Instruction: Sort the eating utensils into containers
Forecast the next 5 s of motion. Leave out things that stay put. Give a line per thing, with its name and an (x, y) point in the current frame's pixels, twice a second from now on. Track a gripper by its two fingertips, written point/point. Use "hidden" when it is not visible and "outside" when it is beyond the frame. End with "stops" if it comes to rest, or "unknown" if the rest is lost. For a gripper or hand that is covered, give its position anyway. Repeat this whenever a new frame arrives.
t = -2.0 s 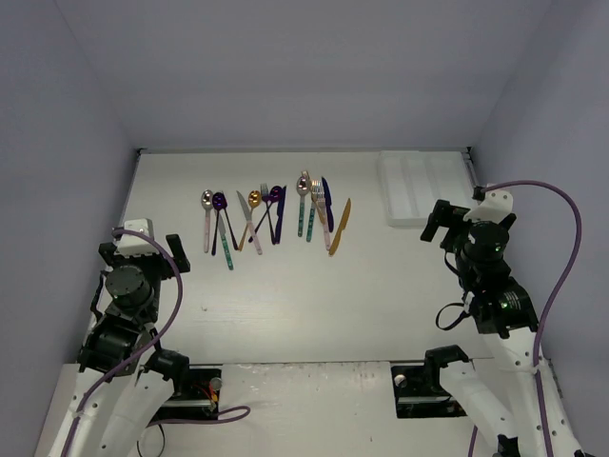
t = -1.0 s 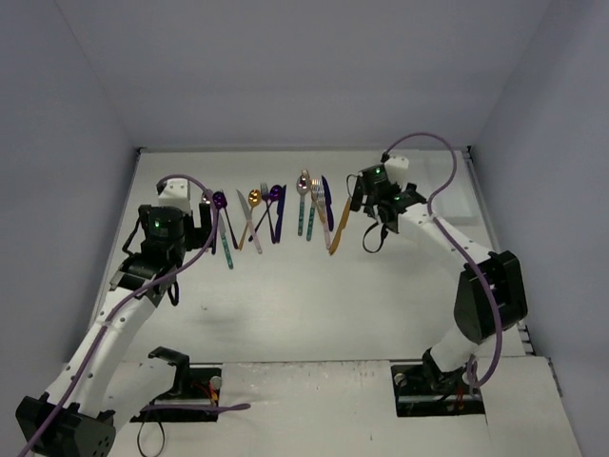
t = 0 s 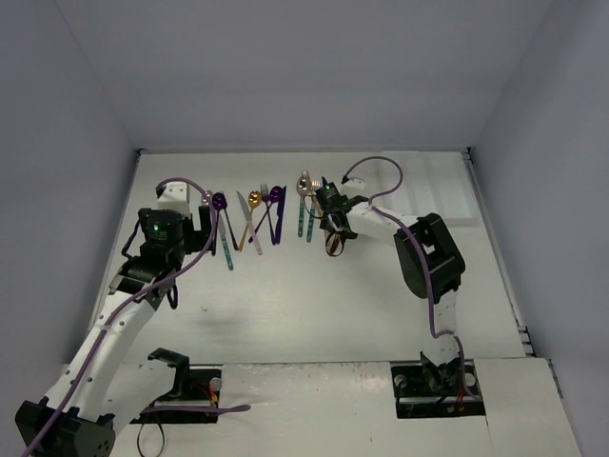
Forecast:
gold knife: (341, 228) (341, 228) (341, 228) (341, 228) (341, 228) (341, 228) (341, 228) (348, 223) (360, 210) (372, 197) (394, 172)
robot's right gripper: (333, 227)/(349, 231) (333, 227)/(346, 231) (333, 227)/(346, 231) (334, 228)/(345, 231) (335, 223)/(347, 227) (338, 226)/(349, 229) (337, 230)/(345, 233) (345, 235)/(349, 235) (358, 235)/(362, 234) (369, 202)/(373, 201) (392, 172)/(396, 171)

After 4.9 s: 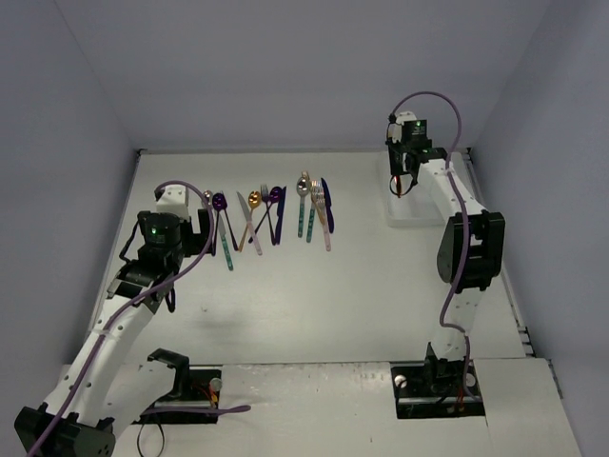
gold knife: (396, 166) (391, 186) (390, 188) stops
dark blue knife: (328, 204) (328, 204) (328, 204) (328, 204) (328, 204) (329, 204) (332, 209) (345, 207) (379, 181) (397, 170) (398, 178)
robot's right gripper: (392, 168)/(396, 168) (389, 192)/(393, 191) (370, 168)/(393, 165) (331, 194)/(349, 192) (328, 207)/(340, 205) (325, 210)/(336, 208) (327, 210)/(331, 210) (338, 224)/(342, 223) (360, 208)/(365, 207) (397, 173)/(401, 173) (389, 193)/(398, 192)

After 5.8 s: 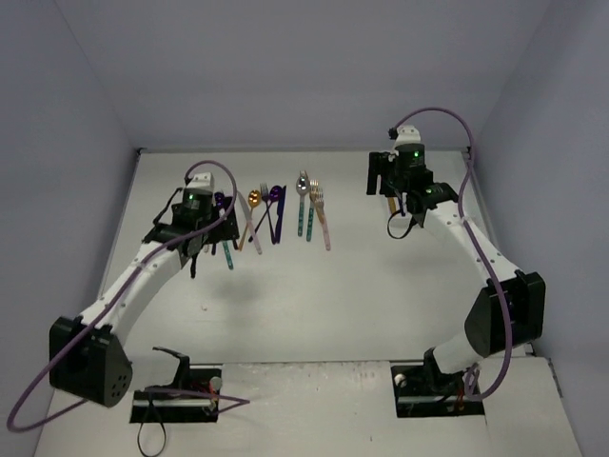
pink-handled knife: (249, 222) (249, 222) (249, 222) (248, 221) (254, 208) (266, 196) (276, 197) (289, 193) (332, 185) (386, 184) (395, 189)
robot's left gripper: (201, 233)/(235, 228) (232, 222)/(252, 218) (240, 221)/(252, 219) (244, 221)/(248, 221) (247, 206)/(250, 205) (269, 185)/(273, 184) (273, 189)/(277, 187) (270, 190)/(280, 187) (228, 195)/(260, 185) (196, 226)/(229, 220) (196, 230)/(228, 226)
robot's right gripper: (371, 182)/(398, 181) (375, 207)/(401, 209) (373, 211)/(400, 213) (370, 210)/(396, 212) (314, 222)/(339, 215) (280, 217)/(303, 212) (273, 210)/(286, 208) (279, 211)/(282, 211) (339, 196)/(342, 197) (388, 199)/(391, 200) (392, 200)/(402, 205)

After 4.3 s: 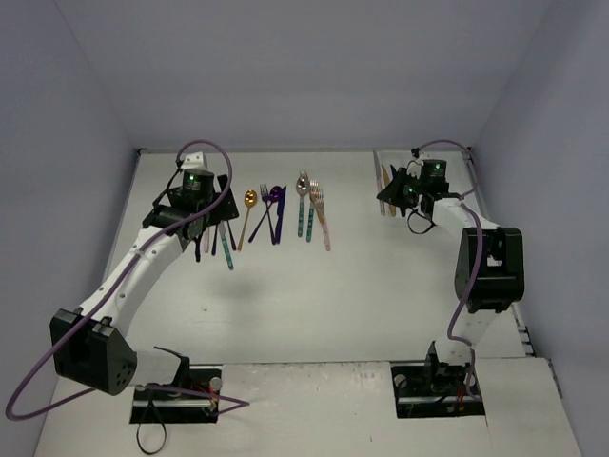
pink-handled knife: (379, 183) (396, 187) stops
teal-handled knife: (224, 238) (224, 238) (224, 238) (224, 238) (224, 238) (225, 238) (236, 249) (257, 226) (271, 214) (274, 211) (284, 207)
robot's left gripper: (199, 216)/(231, 208) (195, 230)/(228, 226) (197, 232)/(229, 227) (214, 248)/(230, 244) (218, 249)/(229, 246) (224, 242)/(227, 241) (235, 260)/(239, 259) (261, 218)/(264, 217) (270, 215)/(274, 214) (271, 217)/(275, 215) (255, 222)/(281, 213)
robot's right gripper: (378, 197)/(381, 198) (394, 201)/(399, 202) (400, 189)/(416, 194) (406, 168)/(428, 173) (398, 192)/(419, 197) (392, 199)/(413, 204) (376, 204)/(397, 206) (298, 235)/(320, 228) (269, 238)/(291, 231) (273, 231)/(276, 231) (283, 228)/(285, 227)

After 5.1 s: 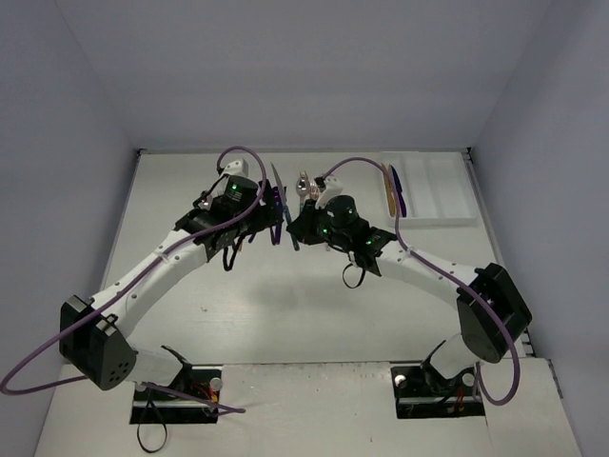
teal-handled knife: (285, 207) (368, 182) (386, 182) (389, 185) stops
robot's left gripper: (251, 222)/(279, 212) (212, 217)/(243, 214) (217, 233)/(247, 235) (218, 235)/(248, 236) (235, 228)/(264, 230) (264, 216)/(281, 218) (271, 217)/(283, 219) (279, 217)/(287, 217) (281, 218)/(287, 218) (283, 219)/(288, 219) (286, 219)/(290, 219)
robot's right gripper: (289, 226)/(292, 226) (366, 198)/(369, 199) (399, 191)/(402, 192) (391, 195)/(403, 197) (402, 160)/(429, 164) (406, 188)/(433, 198) (397, 196)/(423, 205) (395, 200)/(421, 210) (394, 200)/(420, 210) (391, 201)/(417, 210) (373, 207)/(399, 213)

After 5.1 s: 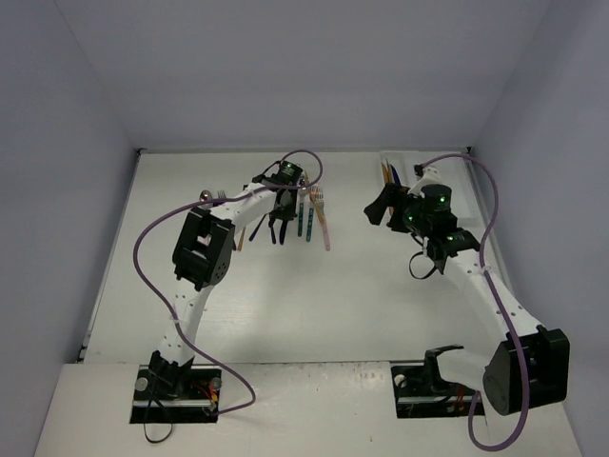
purple knife: (286, 215) (292, 210) (298, 205) (302, 203) (306, 203) (332, 195) (383, 183) (400, 186) stops
robot's left gripper: (286, 220)/(289, 221) (287, 217)/(291, 217) (295, 208)/(299, 207) (302, 209)/(305, 208) (302, 209)/(305, 208) (272, 207)/(299, 202) (191, 208)/(223, 203) (186, 218)/(218, 214) stops
robot's right gripper: (365, 210)/(391, 215) (310, 232)/(337, 230) (292, 230)/(316, 228) (291, 223)/(302, 222) (298, 223)/(300, 223) (324, 219)/(327, 219) (387, 190)/(390, 190) (401, 200)/(405, 200) (387, 192)/(407, 189) (336, 186)/(359, 183) (315, 217)/(336, 215)

